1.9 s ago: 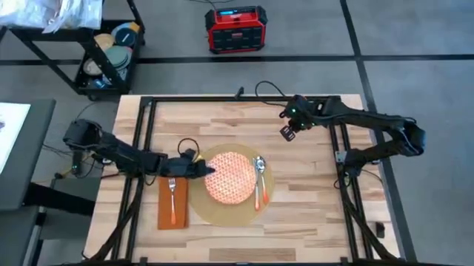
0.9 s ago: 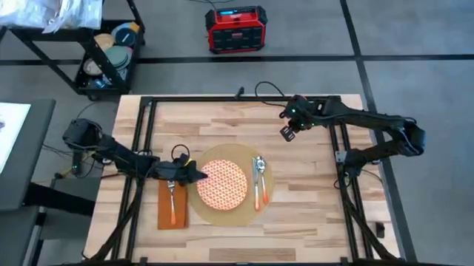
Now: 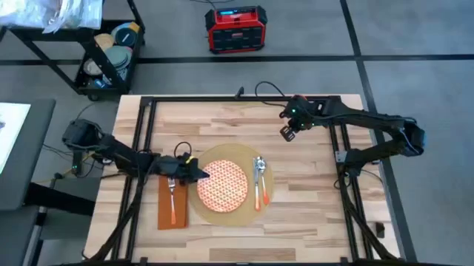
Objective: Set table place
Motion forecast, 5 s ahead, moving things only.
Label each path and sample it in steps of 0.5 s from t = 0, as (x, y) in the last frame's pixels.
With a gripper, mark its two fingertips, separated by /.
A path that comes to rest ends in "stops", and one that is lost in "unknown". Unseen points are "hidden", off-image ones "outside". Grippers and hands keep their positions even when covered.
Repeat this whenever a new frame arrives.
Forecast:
folded orange napkin: (173, 200) (173, 200) (173, 200) (173, 200) (173, 200) (173, 200) (173, 200) (175, 194) (178, 190) stops
orange-handled fork: (173, 201) (173, 201) (173, 201) (173, 201) (173, 201) (173, 201) (173, 201) (174, 196) (178, 191) (179, 188) (179, 187)
left gripper: (210, 175)/(205, 180) (213, 177)/(202, 180) (203, 166)/(188, 166) (188, 178)/(179, 179) (181, 198)/(172, 201) (178, 205)/(167, 210) (179, 204)/(169, 209) (180, 200)/(173, 205) (184, 197)/(176, 201) (184, 188)/(176, 192) (178, 177)/(169, 180)

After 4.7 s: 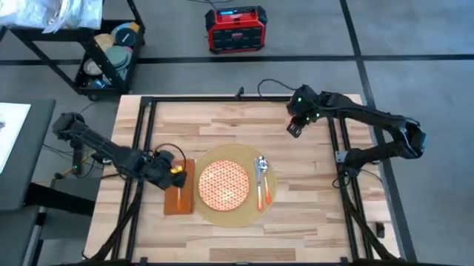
left gripper: (183, 183)/(175, 186) (175, 173)/(166, 176) (167, 164)/(157, 166) (160, 157)/(150, 158) (160, 156)/(150, 157) (160, 156)/(150, 157) (160, 156)/(150, 157) (170, 152)/(162, 154) (187, 146)/(184, 149) (195, 152)/(194, 154) (197, 157)/(196, 160)
right gripper: (295, 114)/(308, 120) (292, 110)/(306, 116) (290, 107)/(304, 113) (285, 110)/(300, 115) (269, 141)/(284, 146) (268, 146)/(284, 150) (267, 144)/(287, 148) (275, 142)/(291, 148) (289, 143)/(294, 149) (293, 150)/(293, 156) (293, 154)/(292, 161)

